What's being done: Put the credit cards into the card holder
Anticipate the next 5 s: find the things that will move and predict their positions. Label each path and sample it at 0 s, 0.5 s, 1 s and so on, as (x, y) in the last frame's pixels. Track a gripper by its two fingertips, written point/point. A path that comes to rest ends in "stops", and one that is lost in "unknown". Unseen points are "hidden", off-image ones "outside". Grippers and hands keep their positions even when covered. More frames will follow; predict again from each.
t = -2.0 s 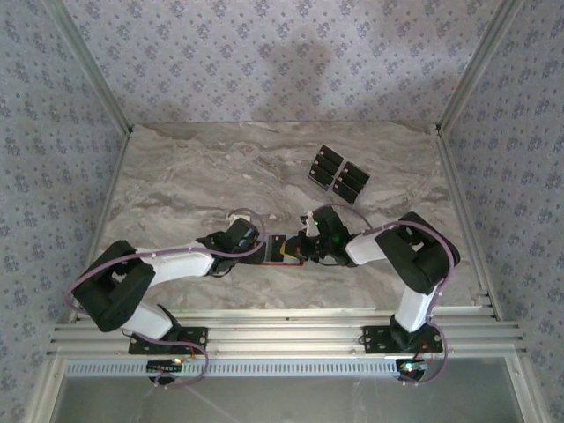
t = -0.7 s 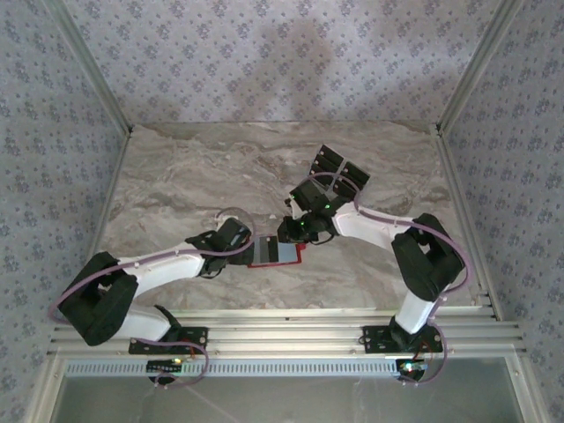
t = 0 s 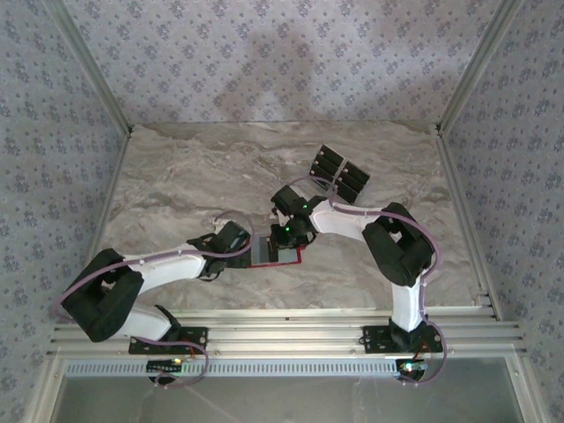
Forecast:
red card holder: (273, 250) (271, 249) (272, 248) (278, 249) (286, 250) stops
robot's left gripper: (211, 251)/(242, 253) (212, 251)/(243, 252) (213, 251)/(243, 252) (213, 251)/(243, 252) (215, 248)/(245, 249) (223, 244)/(253, 246) (231, 243)/(261, 245) (232, 244)/(263, 245) (244, 253)/(273, 257) (255, 252)/(285, 257) (254, 253)/(284, 259)
robot's right gripper: (275, 247)/(280, 247) (268, 248)/(272, 248) (258, 245)/(268, 245) (279, 246)/(288, 246) (286, 241)/(293, 241) (291, 240)/(302, 239) (291, 239)/(302, 238) (281, 247)/(292, 245) (277, 244)/(287, 244) stops

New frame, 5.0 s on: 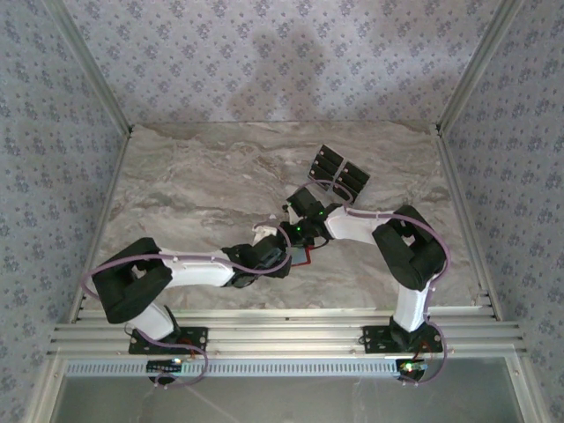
black credit card: (321, 176) (321, 176) (321, 176) (321, 176) (321, 176) (321, 176) (321, 176) (321, 176) (321, 176) (323, 179) (329, 186)
robot's left gripper: (254, 253)/(284, 259) (254, 253)/(284, 259) (254, 253)/(284, 259) (246, 250)/(277, 254) (227, 246)/(258, 248) (221, 247)/(252, 248) (221, 250)/(253, 251) (226, 242)/(257, 242) stops
robot's right gripper: (275, 243)/(286, 244) (287, 244)/(298, 246) (285, 246)/(296, 248) (281, 248)/(291, 250) (261, 248)/(272, 249) (253, 245)/(267, 245) (277, 204)/(291, 205) (337, 183)/(349, 180) (342, 188)/(352, 184) (345, 190)/(350, 188) (343, 190)/(344, 189)

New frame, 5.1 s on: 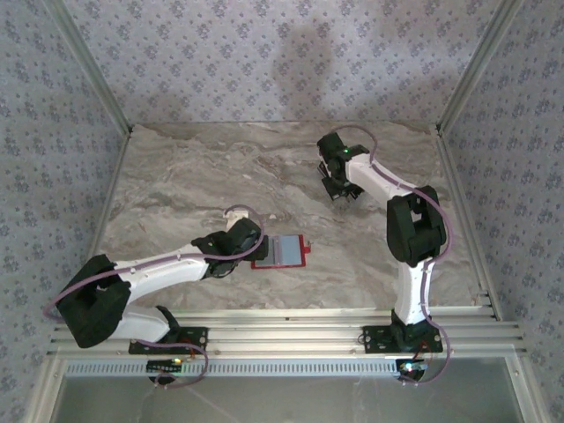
black credit card: (330, 188) (319, 199) (308, 211) (296, 227) (288, 236) (281, 244) (279, 245) (281, 249) stops
robot's left gripper: (229, 241)/(260, 241) (229, 241)/(260, 241) (229, 245)/(260, 247) (228, 247)/(258, 250) stops
robot's right gripper: (343, 190)/(343, 190) (337, 184)/(337, 184) (321, 191)/(322, 191) (295, 231)/(295, 231) (286, 241)/(286, 241) (286, 244)/(286, 244) (285, 245)/(285, 245) (287, 249)/(287, 249) stops

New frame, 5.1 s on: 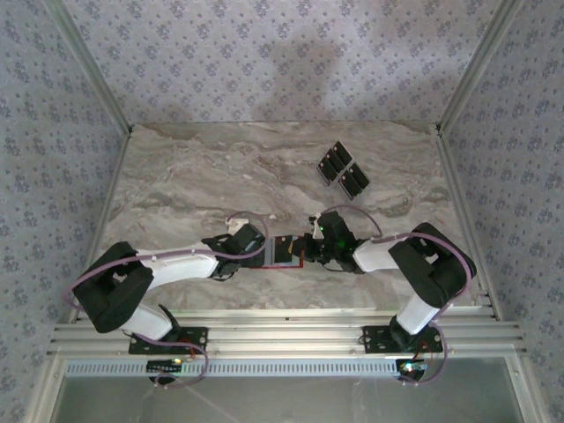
black credit card: (283, 249) (283, 249) (283, 246) (279, 245) (279, 244) (278, 242) (277, 241) (275, 239) (275, 241) (275, 245) (274, 248)
robot's left gripper: (225, 250)/(255, 251) (225, 250)/(255, 251) (221, 251)/(252, 252) (222, 251)/(252, 252) (221, 251)/(252, 252) (220, 245)/(252, 247) (214, 260)/(245, 262) stops
robot's right gripper: (290, 250)/(291, 250) (290, 250)/(291, 250) (289, 246)/(289, 246) (285, 245)/(285, 245) (283, 244)/(284, 244) (284, 242)/(284, 243) (285, 246)/(285, 246) (284, 243)/(284, 243) (280, 241)/(281, 241) (281, 246)/(281, 246) (280, 249)/(280, 249)

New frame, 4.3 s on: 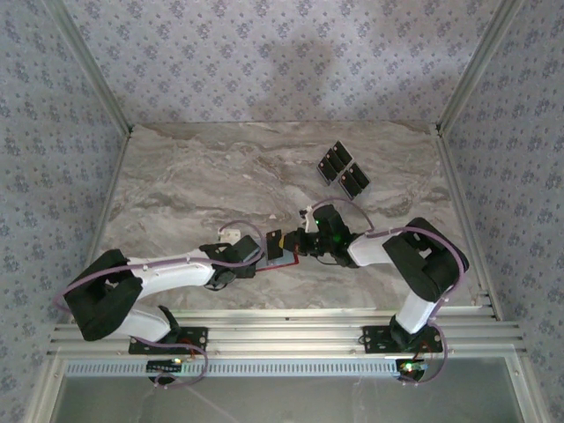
black credit card: (275, 244) (275, 247) (274, 250) (273, 251) (270, 252) (266, 252) (266, 252) (266, 252) (263, 252) (259, 253) (256, 253)
robot's left gripper: (213, 261)/(244, 262) (213, 261)/(244, 262) (213, 261)/(244, 262) (213, 261)/(244, 262) (213, 261)/(244, 262) (213, 261)/(244, 262) (207, 258)/(239, 256) stops
robot's right gripper: (281, 244)/(281, 244) (280, 247)/(281, 248) (280, 250)/(280, 250) (280, 252)/(281, 252) (277, 251)/(277, 251) (272, 252)/(272, 252) (270, 246)/(279, 248) (274, 244)/(274, 244) (273, 250)/(273, 250) (266, 252)/(266, 252) (265, 248)/(266, 248)

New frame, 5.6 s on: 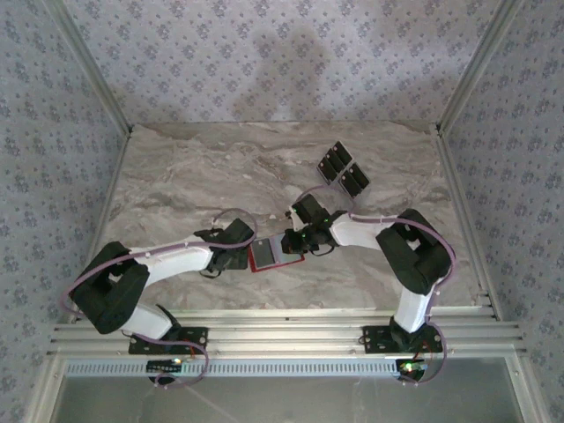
robot's left gripper: (206, 256)/(237, 256) (210, 246)/(240, 246) (226, 245)/(257, 245) (228, 249)/(259, 250) (228, 246)/(258, 246) (228, 245)/(259, 248) (245, 251)/(275, 258) (248, 249)/(278, 257) (245, 253)/(275, 259) (245, 254)/(275, 259) (238, 245)/(269, 249)
robot's right gripper: (284, 249)/(285, 249) (282, 240)/(290, 240) (285, 239)/(295, 238) (286, 241)/(297, 239) (280, 247)/(291, 245) (273, 244)/(284, 245) (272, 243)/(283, 245) (273, 243)/(283, 244) (282, 238)/(292, 240) (284, 248)/(294, 250) (277, 244)/(288, 246)

